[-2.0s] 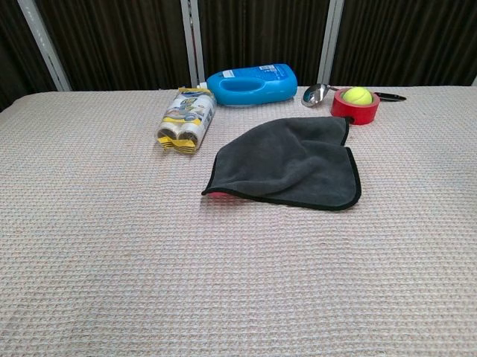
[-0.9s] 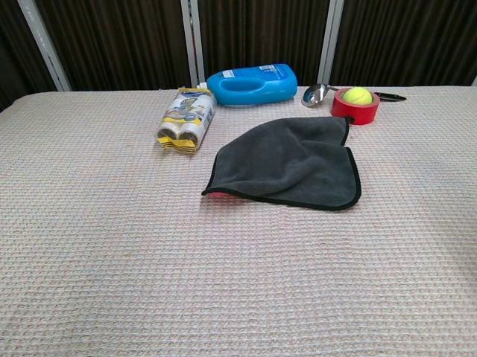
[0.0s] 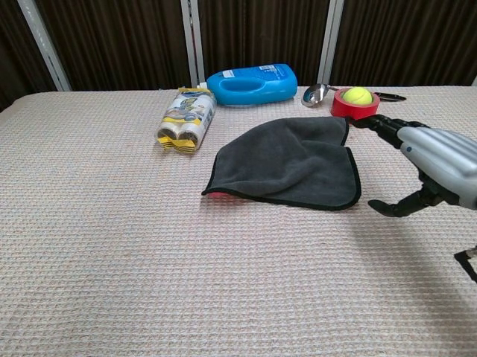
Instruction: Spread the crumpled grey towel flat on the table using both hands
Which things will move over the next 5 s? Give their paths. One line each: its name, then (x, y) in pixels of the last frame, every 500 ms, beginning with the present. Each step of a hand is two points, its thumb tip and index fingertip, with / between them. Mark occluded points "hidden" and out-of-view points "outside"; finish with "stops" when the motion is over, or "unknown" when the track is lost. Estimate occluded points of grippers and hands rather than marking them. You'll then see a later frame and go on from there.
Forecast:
grey and red towel: (289, 164) (289, 164) (289, 164) (289, 164) (289, 163) (289, 163) (287, 161) (285, 160) (282, 160) (278, 153) (286, 135)
right robot hand: (369, 202)/(353, 123) (352, 209)/(337, 138) (342, 212)/(329, 148) (339, 208)/(329, 145) (345, 203)/(334, 147) (347, 201)/(337, 156) (346, 190)/(347, 171) (342, 182)/(343, 172) (338, 172)/(338, 162) (332, 129)/(332, 118) (327, 80)/(329, 73)

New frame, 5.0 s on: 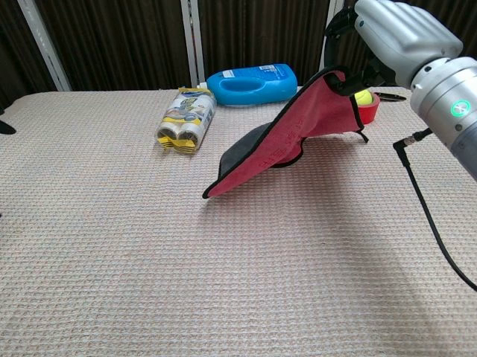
grey and red towel: (287, 134) (288, 134) (288, 133) (288, 134) (289, 135) (289, 135) (291, 131) (293, 129) (292, 127) (287, 123) (277, 99)
left robot hand: (1, 215)/(15, 132) (114, 174)/(114, 125) (157, 173)/(157, 129) (190, 191)/(183, 155) (213, 204)/(203, 173) (231, 211)/(219, 181) (233, 188)/(221, 183) (224, 173)/(210, 177) (213, 157)/(202, 160) (200, 105)/(189, 104) (192, 45)/(181, 39)
right robot hand: (326, 77)/(329, 70) (314, 74)/(313, 68) (312, 72)/(312, 66) (307, 70)/(307, 64) (307, 72)/(307, 66) (309, 72)/(310, 66) (315, 68)/(316, 62) (322, 69)/(323, 63) (328, 71)/(329, 64) (329, 65)/(332, 58) (337, 28)/(342, 17)

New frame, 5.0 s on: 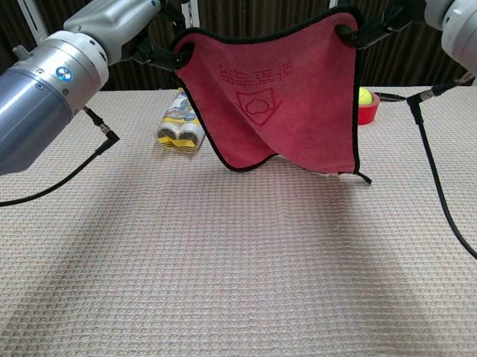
grey and red towel: (277, 99) (270, 84) (268, 77) (271, 68) (279, 74) (284, 112) (283, 138) (280, 155) (281, 169) (283, 183) (285, 191)
left robot hand: (192, 45)/(181, 39) (199, 10)/(189, 6) (208, 0)/(198, 0) (226, 0)/(217, 0) (245, 13)/(235, 7) (234, 73)/(223, 72) (209, 117)/(197, 117) (191, 150)/(179, 146) (191, 165)/(178, 164) (194, 187)/(180, 187) (200, 207)/(192, 202)
right robot hand: (337, 28)/(342, 17) (335, 7)/(341, 0) (330, 2)/(335, 0) (326, 0)/(330, 0) (321, 0)/(325, 0) (333, 50)/(338, 36) (356, 97)/(360, 83) (377, 136)/(378, 125) (388, 163)/(388, 152) (396, 190)/(394, 178) (398, 205)/(397, 195)

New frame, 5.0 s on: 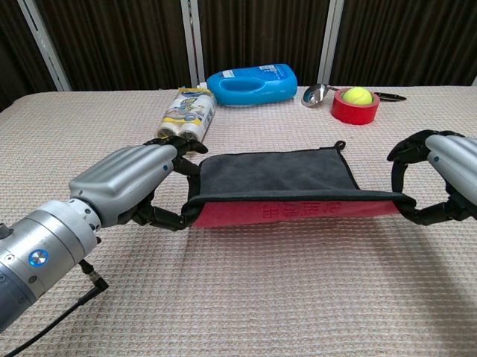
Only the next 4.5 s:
grey and red towel: (285, 191) (287, 202) (286, 212) (287, 214) (287, 214) (287, 216) (288, 220) stops
left robot hand: (200, 207)/(192, 202) (205, 240)/(216, 181) (196, 268)/(214, 176) (188, 260)/(216, 186) (185, 257)/(238, 238) (195, 294)/(246, 278) (185, 303)/(237, 282) (187, 311)/(236, 254) (148, 271)/(183, 179) outside
right robot hand: (398, 205)/(397, 195) (405, 222)/(379, 148) (423, 227)/(394, 161) (439, 217)/(411, 150) (437, 199)/(412, 132) (436, 199)/(412, 132) (434, 202)/(410, 134) (429, 201)/(405, 132) (447, 197)/(425, 124) outside

